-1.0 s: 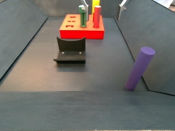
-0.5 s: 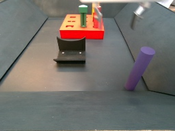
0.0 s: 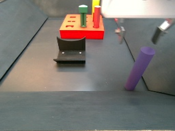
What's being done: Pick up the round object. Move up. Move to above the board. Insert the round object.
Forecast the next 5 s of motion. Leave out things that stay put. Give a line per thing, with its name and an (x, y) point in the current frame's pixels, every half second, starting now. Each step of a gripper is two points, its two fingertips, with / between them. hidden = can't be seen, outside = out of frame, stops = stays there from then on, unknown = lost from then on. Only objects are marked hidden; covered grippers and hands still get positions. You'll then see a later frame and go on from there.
purple cylinder peg: (140, 68) (140, 68) (141, 68) (143, 68) (142, 65) (145, 58) (147, 48) (149, 32) (151, 17) (138, 7) (121, 3)
gripper: (123, 42)/(152, 43) (130, 53)/(161, 53) (131, 64)/(161, 63) (140, 64)/(154, 64) (138, 62)/(151, 61) (137, 57)/(151, 56) (144, 42)/(159, 42) (154, 11)/(171, 12) outside outside outside

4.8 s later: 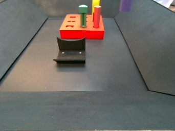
purple cylinder peg: (126, 4) (113, 1) hidden hidden hidden (83, 4) (83, 5) (82, 8) (85, 9) (84, 10) (84, 11)
gripper: outside outside outside outside outside outside outside outside outside outside outside/(87, 0)

